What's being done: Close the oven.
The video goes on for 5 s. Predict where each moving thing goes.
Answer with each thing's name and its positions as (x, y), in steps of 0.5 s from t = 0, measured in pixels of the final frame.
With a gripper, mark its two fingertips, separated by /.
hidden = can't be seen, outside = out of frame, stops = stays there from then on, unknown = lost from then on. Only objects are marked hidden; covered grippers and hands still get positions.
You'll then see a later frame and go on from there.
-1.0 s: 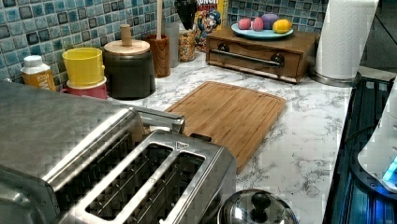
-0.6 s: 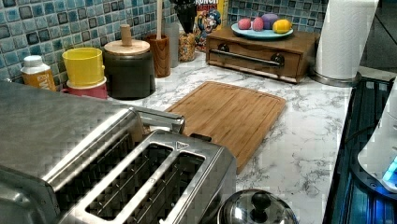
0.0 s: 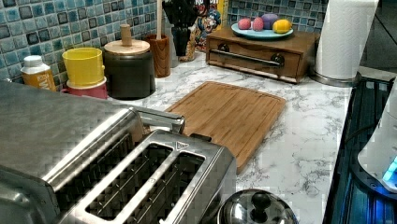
toaster oven door: (134, 119) (134, 119) (134, 119) (134, 119) (134, 119) (134, 119) (134, 119) (134, 119) (133, 118) (126, 113) (113, 108)
black robot gripper: (179, 56)/(183, 55) (179, 82)/(183, 81) (158, 93)/(162, 92) (144, 102)/(148, 101) (142, 111)/(146, 110) (142, 115)/(145, 114) (139, 116)/(142, 115) (140, 117)/(143, 116) (140, 117)/(143, 116) (135, 110)/(138, 109) (116, 103)/(120, 102)

